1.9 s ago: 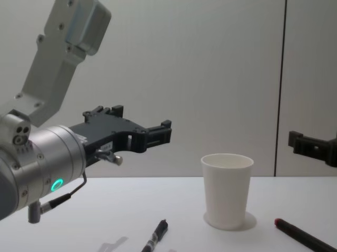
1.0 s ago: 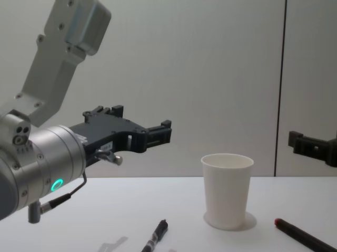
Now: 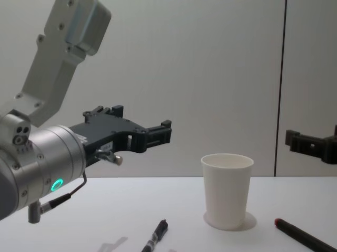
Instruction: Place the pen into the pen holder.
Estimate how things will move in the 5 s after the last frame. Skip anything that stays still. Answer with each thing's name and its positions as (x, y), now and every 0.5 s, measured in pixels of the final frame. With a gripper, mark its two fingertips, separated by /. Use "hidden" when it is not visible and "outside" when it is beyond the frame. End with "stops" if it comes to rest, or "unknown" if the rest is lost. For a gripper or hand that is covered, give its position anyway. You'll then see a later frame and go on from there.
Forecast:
right gripper: (289, 139)/(336, 133) (287, 145)/(336, 142) (282, 157)/(330, 155) (278, 169)/(326, 167) (278, 179)/(325, 178) (279, 191)/(323, 190) (278, 205)/(320, 203) (279, 213)/(320, 209) (278, 218)/(318, 213) (274, 222)/(313, 214) (269, 225)/(306, 216)

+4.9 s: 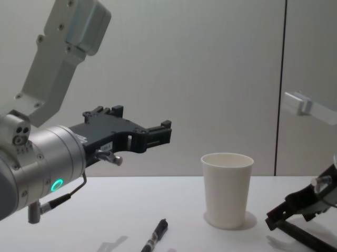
black marker with red ends: (312, 240) (312, 240) (311, 240) (311, 240) (310, 234) (309, 216) (304, 192) (296, 165) (288, 135) (275, 114) (261, 108)
right gripper: (270, 225)/(308, 216) (265, 227)/(302, 217) (273, 228)/(291, 221) (279, 227)/(287, 223) (281, 220)/(288, 215) (278, 198)/(285, 194) (273, 169)/(280, 166) (267, 138)/(276, 135) (263, 107)/(272, 103) (254, 86)/(265, 81) (242, 79)/(254, 75)

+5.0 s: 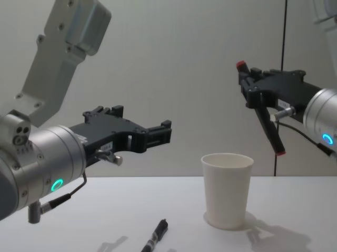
black marker with red ends: (261, 108) (252, 105) (242, 110) (234, 114) (229, 118) (226, 125) (220, 145) (212, 172) (230, 176) (227, 176) (230, 176)
right gripper: (242, 79)/(254, 75) (236, 75)/(247, 71) (228, 81)/(239, 77) (220, 86)/(231, 82) (215, 90)/(226, 86) (213, 97)/(224, 94) (208, 104)/(224, 99) (203, 111)/(225, 104) (198, 114)/(235, 102) (212, 113)/(254, 102) (238, 113)/(281, 103)

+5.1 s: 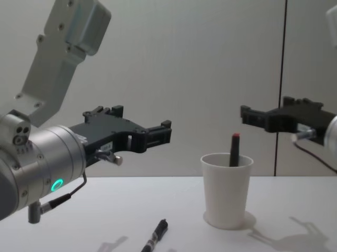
black marker with red ends: (233, 176) (222, 176) (232, 177) stops
left gripper: (119, 113)/(167, 130) (119, 113)/(167, 130) (119, 113)/(167, 130) (118, 114)/(167, 130) (115, 117)/(164, 134) (106, 131)/(154, 149) (100, 146)/(146, 162) (95, 166)/(138, 182) (91, 190)/(131, 205) (94, 208)/(134, 224) (106, 213)/(148, 230)
right gripper: (244, 113)/(287, 104) (271, 122)/(314, 114) (294, 134)/(336, 127) (302, 138)/(336, 132) (305, 139)/(336, 133) stops

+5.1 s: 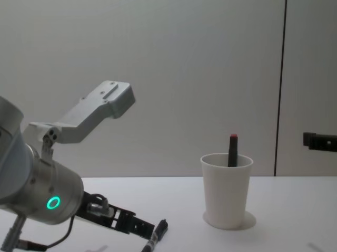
black and clear ballpoint pen: (151, 242) (151, 242) (151, 242) (151, 242) (151, 242) (151, 243) (151, 244) (151, 245) (143, 234) (129, 206) (125, 172)
left gripper: (108, 214)/(151, 232) (119, 213)/(162, 230) (128, 216)/(172, 233) (130, 220)/(175, 238) (132, 224)/(173, 241) (135, 229)/(167, 242) (139, 237)/(159, 246) (143, 245)/(152, 250) (137, 235)/(143, 239) (123, 208)/(128, 212) (118, 176)/(123, 179)

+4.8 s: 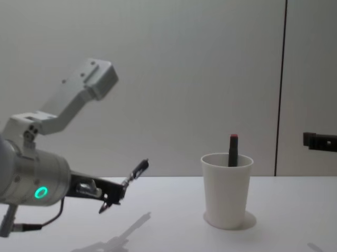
black and clear ballpoint pen: (124, 186) (127, 151) (137, 121) (163, 101) (198, 98) (230, 110) (246, 117) (260, 122) (273, 127) stops
left gripper: (118, 189)/(123, 192) (117, 157)/(123, 159) (124, 128)/(132, 131) (148, 110)/(156, 112) (181, 108)/(190, 111) (211, 121)/(220, 124) (228, 128)/(236, 131) (241, 133)/(250, 136) (254, 137)/(263, 141) stops
right gripper: (306, 140)/(336, 134) (306, 140)/(336, 134) (306, 140)/(336, 134) (306, 140)/(336, 134) (306, 140)/(336, 134) (306, 140)/(336, 134) (306, 140)/(336, 134) (306, 140)/(336, 134) (306, 140)/(336, 134) (309, 139)/(336, 133) (315, 138)/(336, 132)

